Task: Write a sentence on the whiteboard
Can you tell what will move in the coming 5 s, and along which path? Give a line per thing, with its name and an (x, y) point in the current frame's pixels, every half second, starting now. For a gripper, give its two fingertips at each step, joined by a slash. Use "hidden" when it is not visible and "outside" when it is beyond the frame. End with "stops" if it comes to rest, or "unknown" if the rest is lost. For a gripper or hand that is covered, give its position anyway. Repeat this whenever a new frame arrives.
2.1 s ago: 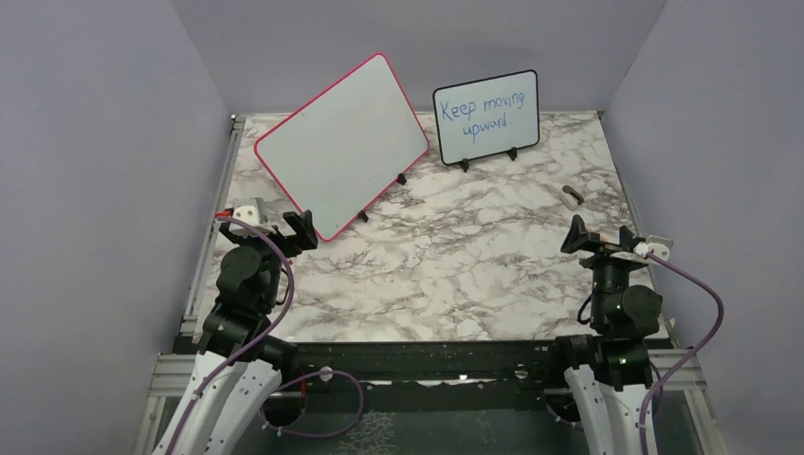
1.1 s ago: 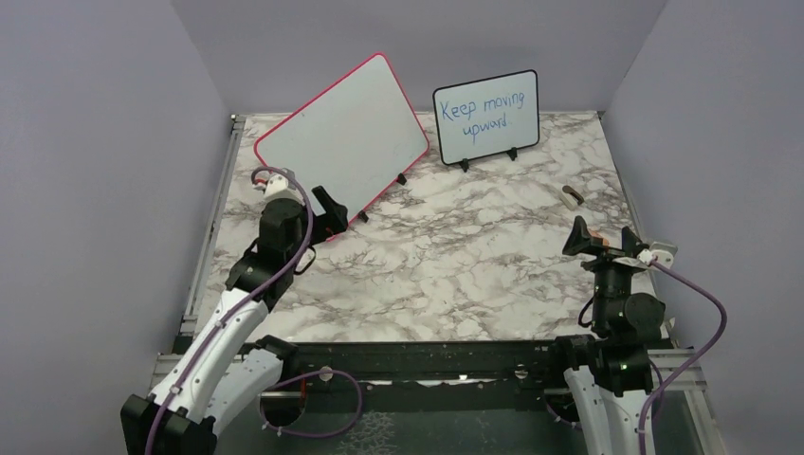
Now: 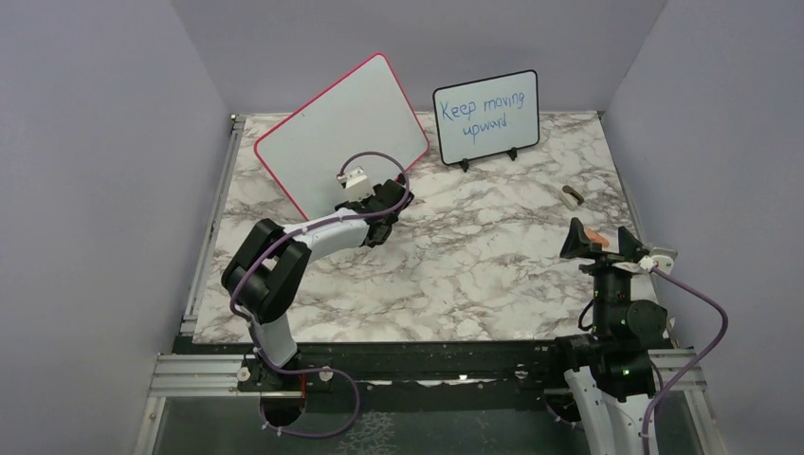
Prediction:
red-framed whiteboard: (345, 146) (345, 146) (343, 148) (333, 168) (359, 176) (396, 182) (432, 187) (441, 190) stops
robot's left gripper: (356, 227)/(380, 214) (355, 222)/(369, 214) (353, 223)/(355, 221) (337, 247)/(339, 246) (351, 254)/(354, 253) (394, 256)/(397, 256) (417, 262)/(420, 261) (427, 267)/(433, 266) (431, 271)/(457, 266) (409, 243)/(447, 245) (333, 198)/(372, 192)

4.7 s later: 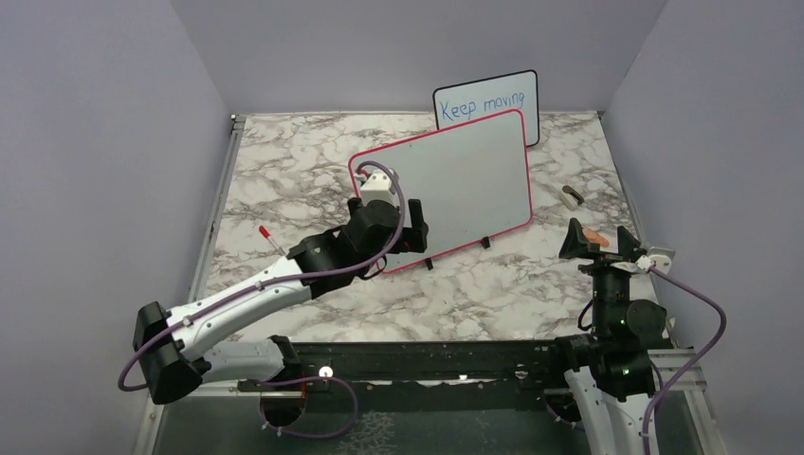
white marker: (279, 248) hidden (279, 248) (279, 248) (279, 248) (283, 248) (291, 227) (305, 208) (342, 206) (381, 206) (403, 203)
red marker cap: (265, 233) hidden hidden hidden hidden hidden hidden (291, 185) (328, 181) (368, 179) (386, 178)
robot's left gripper: (386, 223)/(425, 226) (307, 201)/(345, 191) (267, 230)/(300, 212) (262, 251)/(286, 234) (269, 245)/(278, 239) (277, 240)/(278, 239) (287, 217)/(287, 217) (303, 197)/(303, 197) (330, 189)/(330, 189) (370, 189)/(370, 189) (396, 193)/(396, 193)
robot's right gripper: (574, 217)/(619, 223) (574, 217)/(619, 223) (574, 217)/(619, 223) (573, 217)/(618, 223) (573, 217)/(618, 223) (571, 217)/(616, 222) (548, 216)/(590, 215) (524, 217)/(558, 220) (491, 234)/(515, 236) (484, 220)/(506, 214) (450, 217)/(470, 208)

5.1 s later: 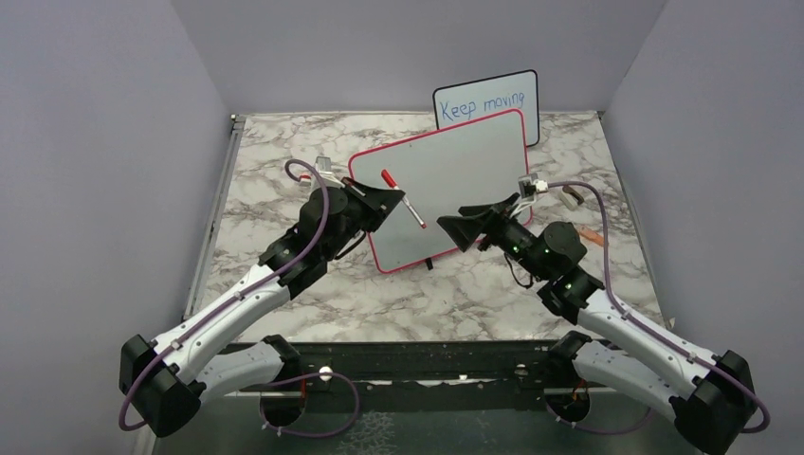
white marker: (407, 202) (416, 203) (422, 202) (424, 202) (426, 205) (428, 207) (429, 209) (435, 217) (439, 230) (440, 240) (438, 249)
red marker cap: (388, 178) (396, 180) (401, 179) (403, 179) (403, 183) (404, 187) (405, 191) (410, 203) (412, 219) (412, 233) (412, 239)
robot's left gripper: (401, 192)/(401, 192) (408, 190)/(408, 190) (415, 190)/(415, 190) (416, 191)/(416, 191) (418, 194)/(418, 194) (419, 198)/(419, 198) (419, 198)/(419, 198) (397, 216)/(408, 205) (354, 207)/(391, 212) (377, 217)/(401, 252) (402, 233)/(411, 268)
robot's right gripper: (441, 216)/(460, 206) (424, 210)/(439, 205) (419, 205)/(426, 204) (418, 207)/(423, 206) (423, 207)/(425, 206) (424, 206)/(428, 206) (426, 207)/(428, 206) (431, 214)/(434, 214) (436, 229)/(439, 228) (442, 237)/(445, 235) (438, 249)/(440, 246)

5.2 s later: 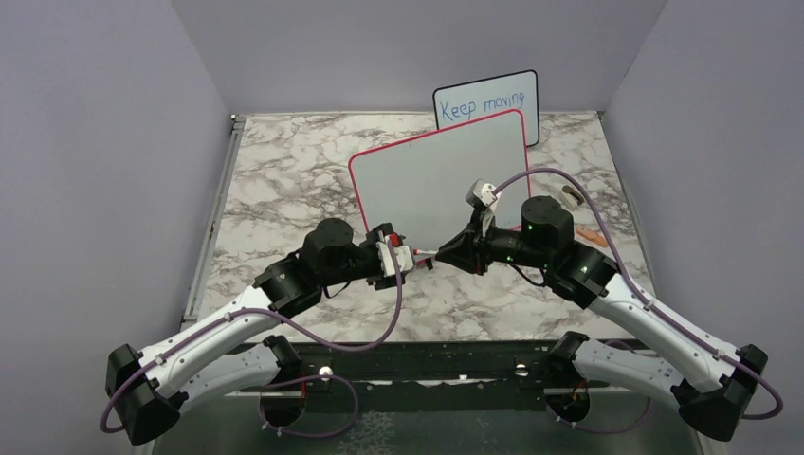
white marker: (436, 254) (433, 258) (431, 261) (433, 258) (445, 254) (464, 250) (477, 245) (490, 243) (498, 241) (502, 239) (504, 237)
red marker cap: hidden hidden hidden hidden (401, 249) (389, 238) hidden hidden hidden hidden hidden
robot's left gripper: (407, 240)/(413, 268) (411, 247)/(414, 263) (413, 259)/(414, 262) (413, 257)/(413, 259) (403, 244)/(403, 246) (384, 226)/(385, 227) (343, 199)/(345, 199) (318, 212)/(320, 212) (318, 220)/(319, 220) (315, 225)/(318, 225) (309, 227)/(323, 226)
robot's right gripper: (436, 255)/(438, 251) (434, 262)/(435, 258) (433, 262)/(434, 258) (433, 260)/(434, 256) (447, 255)/(448, 250) (465, 248)/(468, 244) (478, 242)/(481, 238) (490, 241)/(493, 237) (498, 241)/(501, 238) stops

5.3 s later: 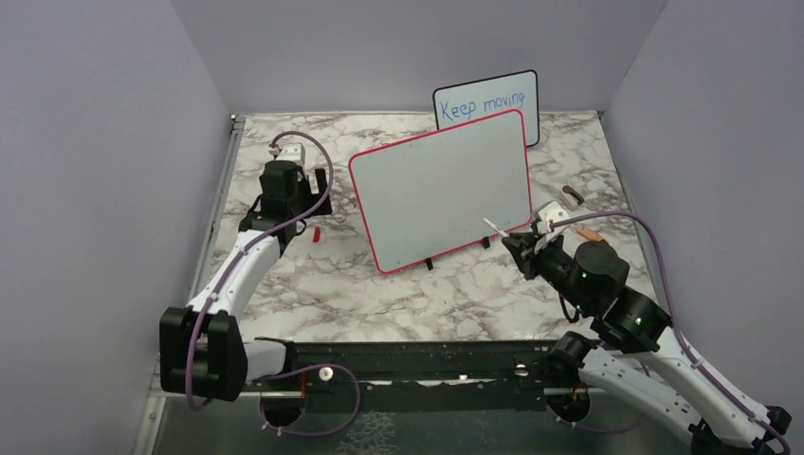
white marker: (505, 235) (497, 228) (489, 221) (482, 212) (476, 200) (468, 201) (458, 204) (455, 205) (459, 207) (470, 209) (487, 210)
robot's left gripper: (290, 200)/(325, 197) (298, 188)/(335, 188) (322, 159)/(354, 164) (344, 154)/(371, 159) (362, 157)/(380, 160) (371, 155)/(384, 160) (372, 169)/(385, 172) (364, 163)/(377, 166) (354, 160)/(368, 162) (353, 161)/(367, 163) (317, 158)/(340, 157)
robot's right gripper: (504, 236)/(508, 233) (500, 229)/(504, 227) (489, 220)/(493, 218) (475, 212)/(479, 210) (476, 198)/(480, 196) (468, 198)/(472, 196) (454, 201)/(458, 198) (451, 204)/(454, 201) (457, 207)/(461, 204) (470, 206)/(474, 203) (485, 210)/(489, 208)

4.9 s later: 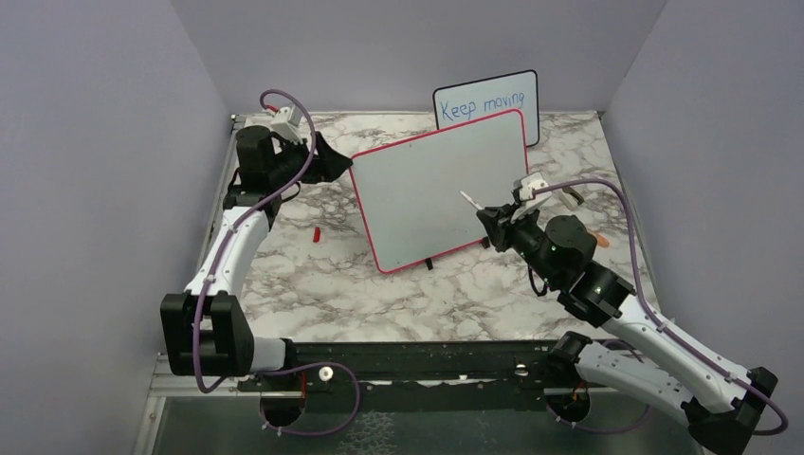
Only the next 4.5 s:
white marker: (481, 210) (498, 213) (507, 216) stops
robot's left gripper: (329, 159)/(350, 159) (287, 190)/(320, 183) (295, 188)/(327, 183) (328, 160)/(353, 162) (326, 161)/(351, 162) (291, 177)/(322, 172) (284, 202)/(311, 197) (299, 191)/(309, 190) (307, 155)/(334, 160) (342, 151)/(357, 157)
robot's right gripper: (480, 209)/(484, 207) (503, 213)/(507, 212) (510, 218)/(514, 217) (502, 216)/(506, 215) (497, 218)/(501, 216) (501, 216)/(505, 215) (508, 219)/(512, 217) (512, 219)/(516, 217) (508, 221)/(512, 220) (501, 222)/(505, 220)

